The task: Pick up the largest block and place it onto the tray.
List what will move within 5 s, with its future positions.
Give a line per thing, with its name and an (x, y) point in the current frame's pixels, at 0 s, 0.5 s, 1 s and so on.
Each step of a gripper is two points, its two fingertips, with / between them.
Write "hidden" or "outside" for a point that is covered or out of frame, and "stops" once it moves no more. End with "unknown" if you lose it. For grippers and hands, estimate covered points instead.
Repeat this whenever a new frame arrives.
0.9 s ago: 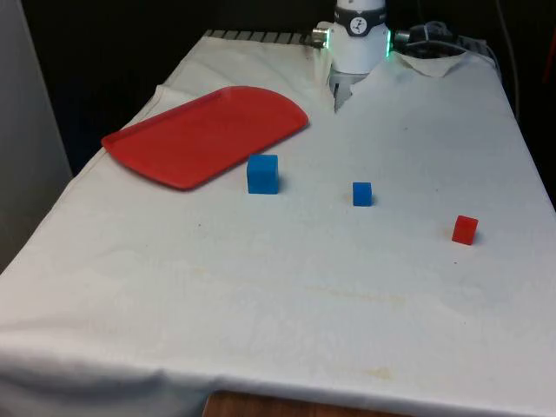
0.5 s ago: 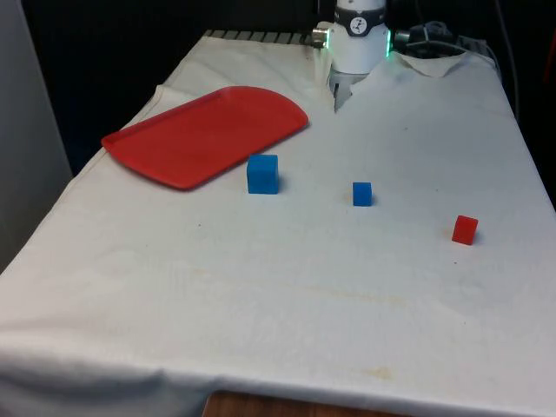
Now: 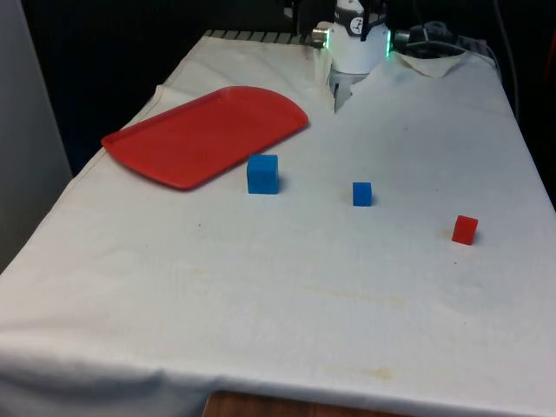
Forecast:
black two-finger gripper: (294, 35)/(363, 40) (274, 49)/(339, 56) (268, 72)/(331, 80) (261, 95)/(322, 105) (259, 113)/(319, 123) (254, 128)/(312, 138) (247, 141)/(304, 150) (241, 153)/(297, 161) (239, 160)/(294, 168) (237, 167)/(291, 175) (241, 173)/(286, 179)

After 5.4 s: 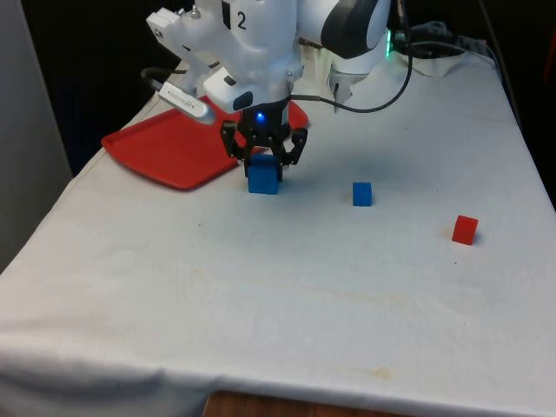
large blue cube: (263, 174) (265, 163) (267, 148) (271, 137) (268, 130) (255, 123) (235, 113) (220, 112) (211, 123) (208, 128) (208, 129)
black two-finger gripper: (247, 176)/(281, 181) (248, 165)/(282, 170) (250, 150)/(285, 154) (254, 140)/(289, 143) (251, 133)/(286, 136) (238, 126)/(272, 127) (219, 116)/(251, 118) (205, 115)/(236, 117) (196, 124)/(226, 127) (189, 127)/(228, 129) (184, 125)/(231, 126)

